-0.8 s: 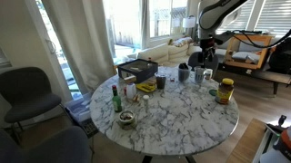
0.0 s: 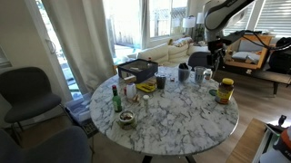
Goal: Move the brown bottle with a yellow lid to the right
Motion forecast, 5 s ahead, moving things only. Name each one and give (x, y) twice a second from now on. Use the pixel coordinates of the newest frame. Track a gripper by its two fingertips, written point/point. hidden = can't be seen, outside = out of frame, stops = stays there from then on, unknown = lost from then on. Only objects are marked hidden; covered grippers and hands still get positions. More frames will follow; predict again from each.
brown bottle with yellow lid: (224, 91) (224, 91) (224, 91) (224, 91) (224, 91) (224, 91) (225, 82) (217, 65) (208, 49) (208, 43) (213, 38)
gripper: (221, 64)/(214, 71) (248, 64)/(237, 69) (247, 66)/(236, 70) (239, 76)/(228, 78) (233, 80)/(222, 83) (230, 84)/(223, 85) (231, 73)/(224, 75) (225, 62)/(218, 63) (218, 40)/(209, 38) (215, 39)/(207, 37) (227, 32)/(219, 28)

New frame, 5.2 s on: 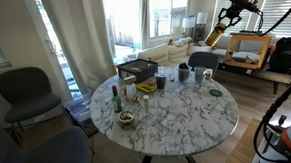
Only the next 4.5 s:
brown bottle with yellow lid: (216, 35) (212, 36) (209, 37) (207, 39) (204, 45) (199, 56) (196, 62) (197, 63) (197, 66) (197, 69)
gripper: (225, 30)/(218, 26) (218, 30)/(211, 27) (218, 30)/(211, 27) (214, 36)/(208, 33) (212, 39)/(207, 35) (204, 56)/(199, 52) (201, 60)/(196, 56) (203, 59)/(197, 57) (202, 61)/(197, 59) (205, 60)/(196, 57)

